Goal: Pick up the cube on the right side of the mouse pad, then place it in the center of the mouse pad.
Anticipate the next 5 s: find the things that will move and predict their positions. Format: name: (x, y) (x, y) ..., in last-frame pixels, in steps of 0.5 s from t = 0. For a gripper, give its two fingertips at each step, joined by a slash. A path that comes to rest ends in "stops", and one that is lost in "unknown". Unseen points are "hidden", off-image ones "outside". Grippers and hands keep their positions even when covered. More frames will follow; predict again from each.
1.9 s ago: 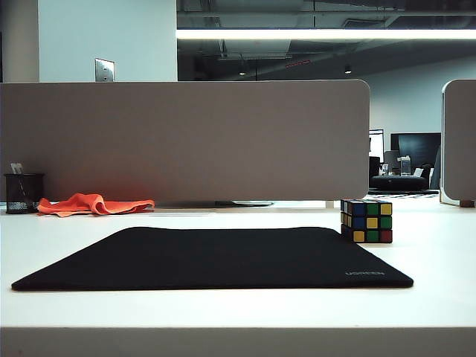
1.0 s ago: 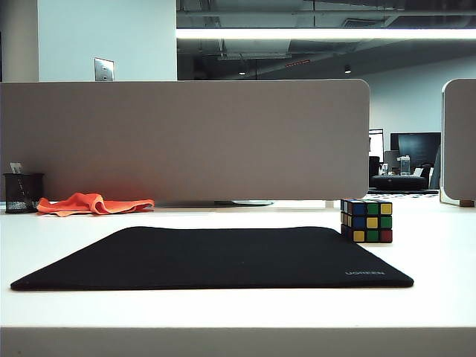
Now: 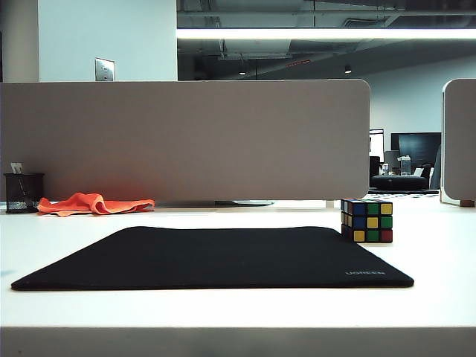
Rubik's cube: (367, 221) (367, 221) (367, 221) (367, 221) (367, 221) (368, 214) (367, 181) (289, 137) (255, 170) (252, 225) (252, 225)
robot's left gripper: outside outside (50, 13)/outside (49, 15)/outside (48, 17)/outside (48, 17)/outside (46, 22)/outside (46, 22)/(79, 0) (45, 23)/(79, 1) (45, 24)/(78, 2) (50, 22)/(63, 14)
robot's right gripper: outside (409, 14)/(417, 16) (347, 121)/(400, 127) (339, 181)/(391, 181) (342, 212)/(395, 211) (347, 210)/(387, 210) (346, 170)/(385, 171) (263, 87)/(301, 97) (232, 163)/(270, 164) (225, 208)/(271, 207) (272, 90)/(291, 92)

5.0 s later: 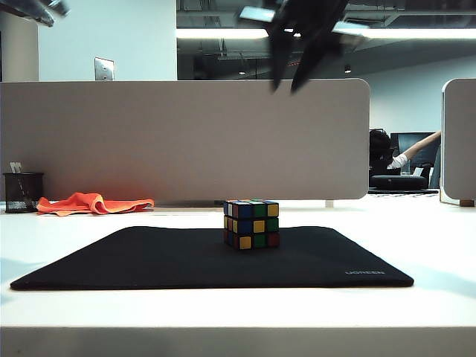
robot's left gripper: (50, 22)/(60, 16) outside outside outside outside outside outside outside outside outside outside
robot's right gripper: (276, 86)/(292, 87) outside outside outside outside outside outside outside outside outside outside

